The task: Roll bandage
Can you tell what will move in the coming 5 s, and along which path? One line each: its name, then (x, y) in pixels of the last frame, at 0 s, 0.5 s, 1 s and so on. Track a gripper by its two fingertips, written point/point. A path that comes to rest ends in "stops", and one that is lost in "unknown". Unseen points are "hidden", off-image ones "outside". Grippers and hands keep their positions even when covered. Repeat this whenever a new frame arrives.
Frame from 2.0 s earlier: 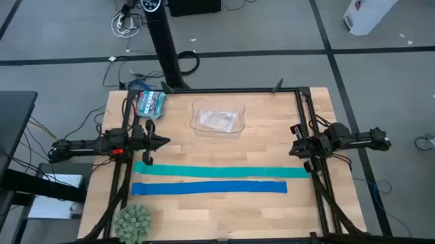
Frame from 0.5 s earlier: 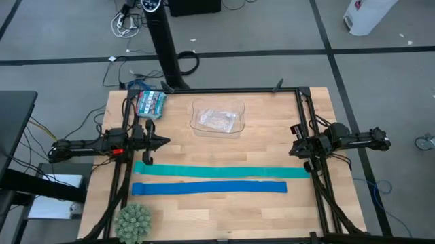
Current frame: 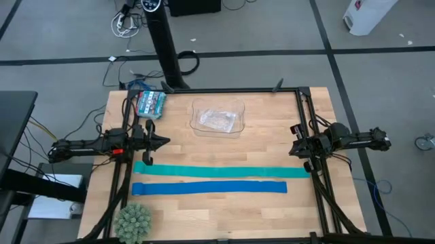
robot's left gripper: (171, 141)/(170, 141) (171, 141)/(170, 142) (171, 141)/(170, 142) (170, 141)/(170, 141) (170, 138)/(170, 138) (166, 129)/(166, 129) (141, 105)/(141, 105) (141, 104)/(141, 105) (140, 102)/(140, 103) (154, 108)/(155, 109) (156, 142)/(156, 142)
robot's right gripper: (289, 154)/(289, 154) (289, 154)/(289, 154) (289, 154)/(289, 154) (289, 154)/(289, 154) (306, 148)/(305, 147) (305, 114)/(304, 113) (302, 109)/(302, 109) (308, 106)/(308, 106) (297, 106)/(297, 106) (278, 103)/(278, 103) (237, 118)/(237, 118)

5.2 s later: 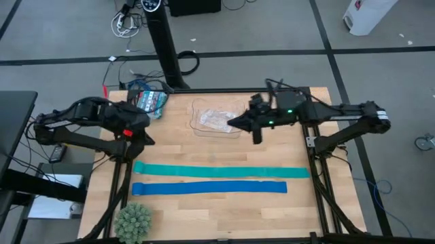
robot's left gripper: (154, 145)/(154, 145) (142, 158)/(142, 158) (136, 164)/(136, 164) (143, 164)/(143, 168) (137, 165)/(142, 169) (139, 165)/(145, 168) (141, 170)/(146, 175) (136, 168)/(137, 174) (136, 167)/(136, 173) (139, 166)/(138, 173) (174, 161)/(173, 168)
robot's right gripper: (226, 124)/(226, 124) (218, 129)/(219, 128) (221, 132)/(221, 131) stops

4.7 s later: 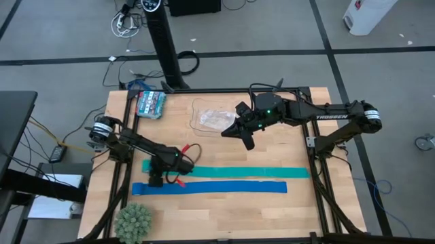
teal bandage: (225, 171) (233, 171) (237, 171) (238, 171) (238, 171) (238, 171) (238, 171) (238, 171) (241, 171) (248, 165) (250, 143)
robot's left gripper: (154, 165)/(153, 171) (175, 162)/(174, 169) (173, 159)/(174, 165) (172, 161)/(175, 169) (174, 155)/(176, 167) (174, 154)/(176, 166) (174, 155)/(175, 170) (170, 158)/(172, 168) (174, 157)/(176, 167) (204, 138)/(207, 149) (210, 97)/(217, 107)
robot's right gripper: (221, 135)/(221, 135) (222, 135)/(221, 134) (224, 135)/(224, 134) (226, 135)/(226, 134) (227, 138)/(227, 137) (227, 138)/(227, 137) (227, 138)/(227, 137) (227, 138)/(227, 137) (228, 136)/(228, 136) (241, 118)/(241, 118) (235, 102)/(235, 102)

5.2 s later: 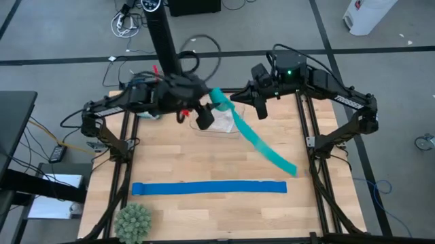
teal bandage: (251, 134) (235, 120) (232, 117) (232, 111) (236, 106) (236, 104) (235, 102) (233, 105) (230, 109) (230, 112) (230, 113)
robot's left gripper: (212, 90)/(219, 102) (206, 72)/(212, 85) (203, 69)/(211, 78) (206, 61)/(215, 69) (216, 60)/(224, 67) (215, 54)/(224, 62) (214, 48)/(223, 58) (212, 59)/(221, 68) (211, 62)/(220, 71) (213, 66)/(222, 74) (215, 67)/(223, 76)
robot's right gripper: (230, 101)/(230, 100) (228, 97)/(229, 91) (229, 91)/(231, 84) (228, 87)/(231, 81) (230, 82)/(233, 75) (232, 87)/(232, 86) (231, 102)/(232, 101) (232, 93)/(234, 88) (229, 80)/(232, 75) (230, 74)/(233, 68) (229, 76)/(232, 69)

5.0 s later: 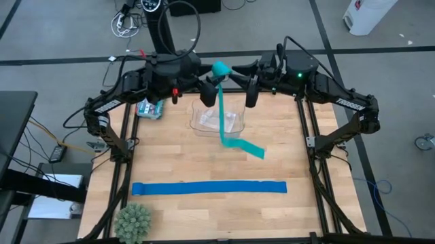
teal bandage: (230, 113) (229, 113) (229, 113) (228, 110) (231, 108) (231, 106) (231, 108) (230, 110) (229, 108) (233, 118) (240, 132)
robot's left gripper: (215, 67)/(223, 76) (214, 68)/(223, 77) (214, 67)/(223, 77) (212, 64)/(222, 76) (200, 69)/(212, 80) (210, 79)/(220, 91) (225, 86)/(231, 98) (225, 88)/(225, 88) (215, 69)/(216, 70) (214, 86)/(214, 87) (220, 81)/(220, 82)
robot's right gripper: (229, 76)/(232, 69) (220, 78)/(224, 68) (222, 72)/(224, 70) (224, 71)/(224, 71) (228, 68)/(228, 68) (228, 67)/(228, 67) (228, 69)/(228, 69) (232, 70)/(232, 70) (230, 95)/(230, 95) (246, 106)/(246, 106) (257, 118)/(257, 118)

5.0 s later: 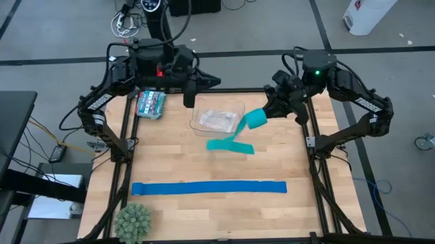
teal bandage: (241, 133) (243, 121) (235, 121) (235, 119) (233, 116) (231, 118) (231, 118) (230, 116) (228, 113) (227, 111) (226, 110)
robot's left gripper: (220, 81)/(220, 82) (224, 85)/(224, 87) (221, 85)/(224, 96) (218, 80)/(221, 92) (218, 80)/(221, 92) (220, 82)/(223, 94) (222, 83)/(224, 92) (222, 86)/(222, 88) (219, 78)/(220, 79) (221, 74)/(221, 75) (221, 74)/(221, 75)
robot's right gripper: (257, 118)/(257, 118) (249, 94)/(249, 94) (235, 96)/(235, 96) (236, 93)/(236, 93) (234, 88)/(234, 88) (228, 91)/(228, 91) (229, 91)/(229, 91) (236, 86)/(234, 84) (235, 85)/(234, 81) (228, 92)/(227, 87) (225, 96)/(224, 92)

